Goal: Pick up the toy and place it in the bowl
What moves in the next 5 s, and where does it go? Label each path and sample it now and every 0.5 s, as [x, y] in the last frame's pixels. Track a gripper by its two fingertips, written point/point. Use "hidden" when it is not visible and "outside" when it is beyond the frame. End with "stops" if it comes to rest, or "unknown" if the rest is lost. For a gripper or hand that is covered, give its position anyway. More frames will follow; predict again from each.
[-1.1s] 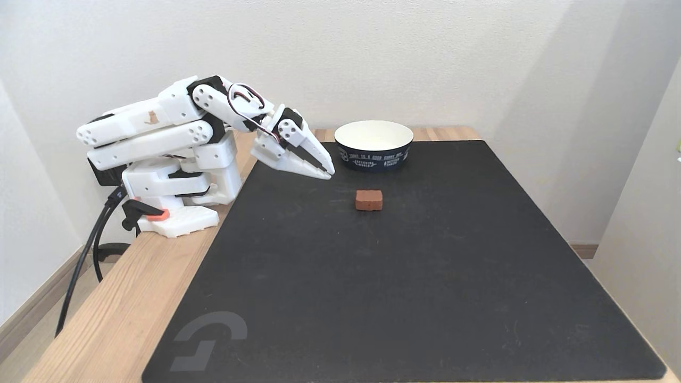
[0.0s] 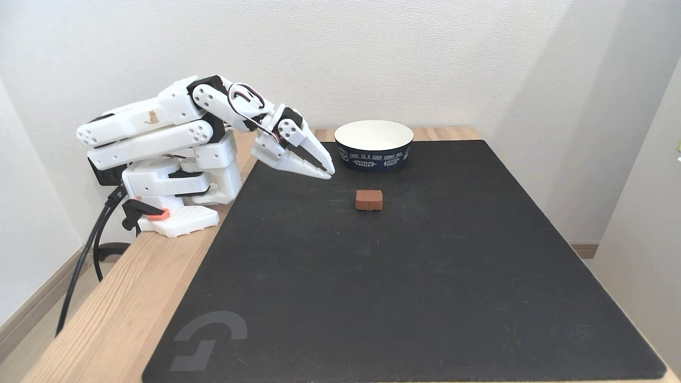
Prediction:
brown toy block: [369, 200] [369, 200] [369, 200] [369, 200] [370, 201] [372, 202] [375, 185] [385, 121] [391, 144] [382, 144] [382, 144]
white robot gripper: [330, 178]/[333, 172] [330, 177]/[356, 138] [326, 178]/[364, 139] [342, 183]/[394, 170] [347, 191]/[392, 183] [353, 200]/[391, 195] [361, 190]/[391, 185] [374, 124]/[396, 100] [369, 124]/[390, 93] [338, 159]/[343, 154] [329, 171]/[332, 166]

